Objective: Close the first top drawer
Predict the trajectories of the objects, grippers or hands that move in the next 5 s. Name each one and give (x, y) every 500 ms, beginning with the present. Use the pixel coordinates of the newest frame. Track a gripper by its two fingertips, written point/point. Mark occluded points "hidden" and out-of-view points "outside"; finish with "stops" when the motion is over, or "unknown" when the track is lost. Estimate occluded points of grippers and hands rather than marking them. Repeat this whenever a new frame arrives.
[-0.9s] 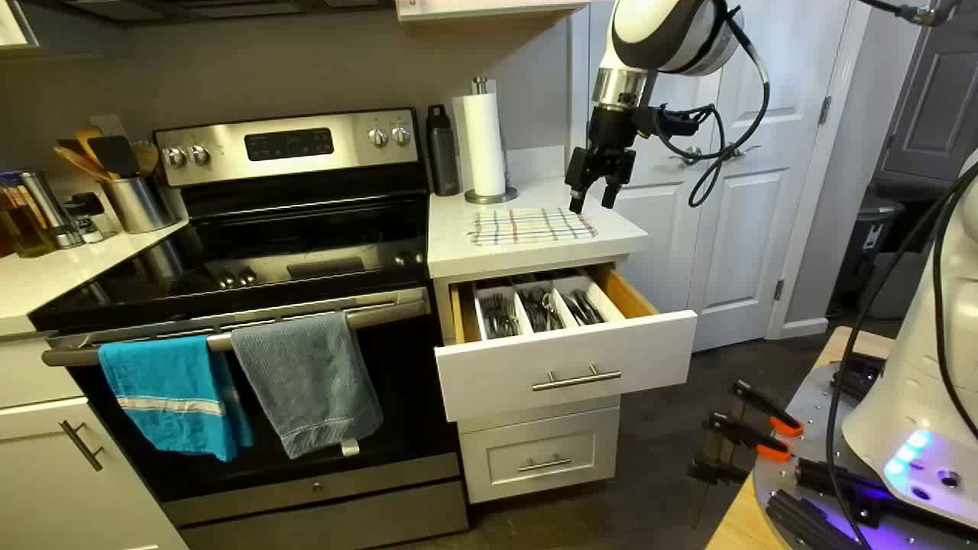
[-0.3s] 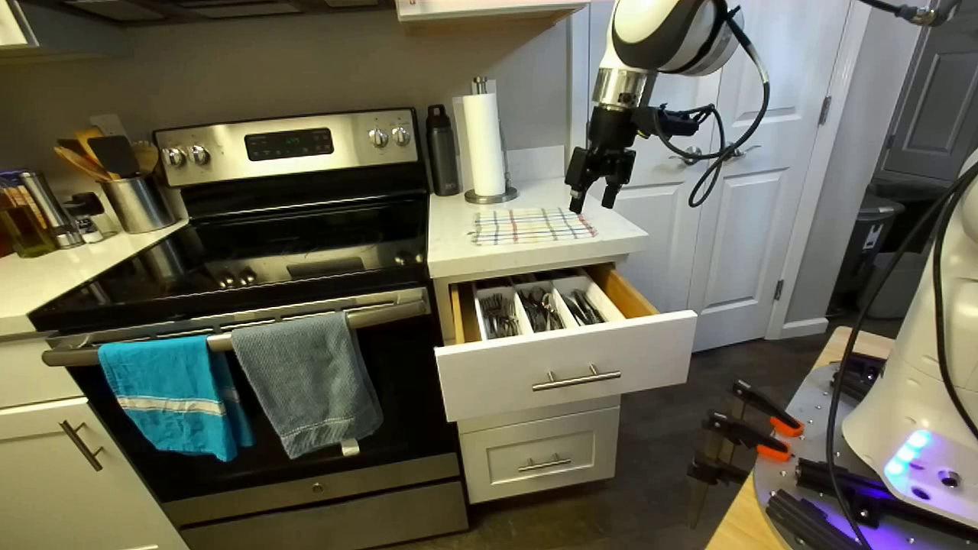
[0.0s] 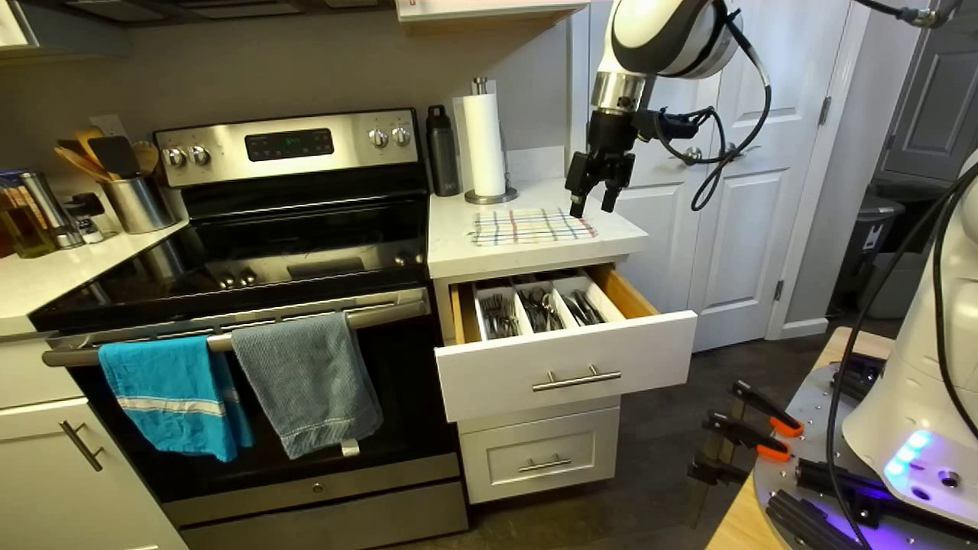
gripper: (606, 212)/(577, 217) (624, 261)/(601, 275) (627, 294)/(618, 322) (619, 319)/(620, 355) (612, 346)/(612, 384) (587, 352)/(584, 389) (565, 358)/(559, 394) (565, 361)/(559, 397) (545, 388)/(542, 429) (520, 405)/(512, 445) (509, 386)/(495, 418)

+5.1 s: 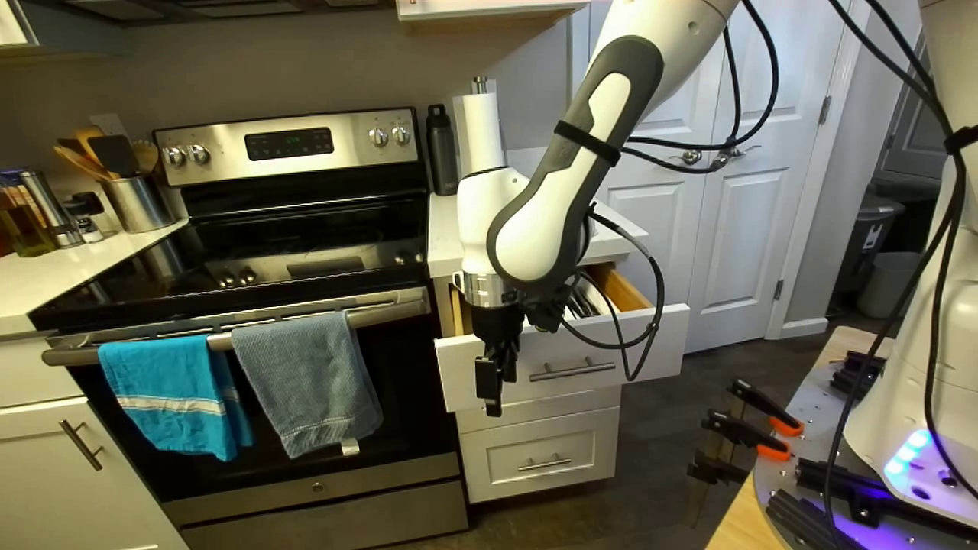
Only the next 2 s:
white cutlery drawer: (556, 336) (546, 320) (536, 306) stops
gripper: (510, 382)/(495, 414) (519, 344)/(501, 367) (532, 274)/(511, 288) (525, 284)/(498, 292) (531, 299)/(505, 307)

